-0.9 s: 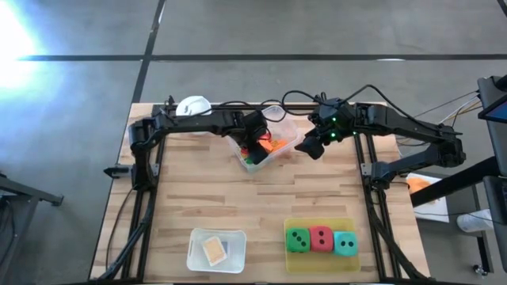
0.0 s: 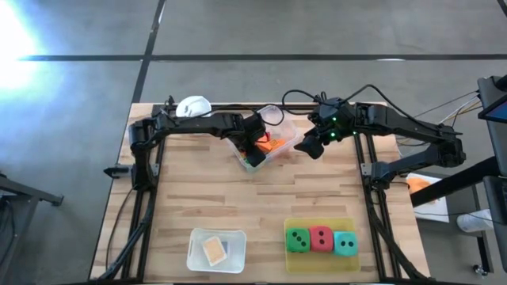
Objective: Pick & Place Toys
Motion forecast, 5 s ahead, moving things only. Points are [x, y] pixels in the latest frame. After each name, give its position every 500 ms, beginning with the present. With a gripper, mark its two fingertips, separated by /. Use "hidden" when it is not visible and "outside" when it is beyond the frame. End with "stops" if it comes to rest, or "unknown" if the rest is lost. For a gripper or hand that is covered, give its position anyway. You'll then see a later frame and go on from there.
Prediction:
robot's left gripper: [252, 152]/[255, 155] [250, 149]/[257, 158] [251, 147]/[259, 157] [242, 147]/[245, 152] [219, 156]/[219, 157] [201, 163]/[201, 163] [197, 169]/[197, 170] [197, 173]/[197, 174] [201, 173]/[201, 174] stops
robot's right gripper: [295, 148]/[304, 137] [295, 148]/[304, 137] [294, 147]/[304, 137] [295, 143]/[301, 137] [314, 135]/[314, 134] [326, 144]/[326, 143] [317, 170]/[316, 169] [328, 177]/[327, 176] [328, 180]/[328, 179] [324, 182]/[324, 181] [323, 183]/[323, 181]

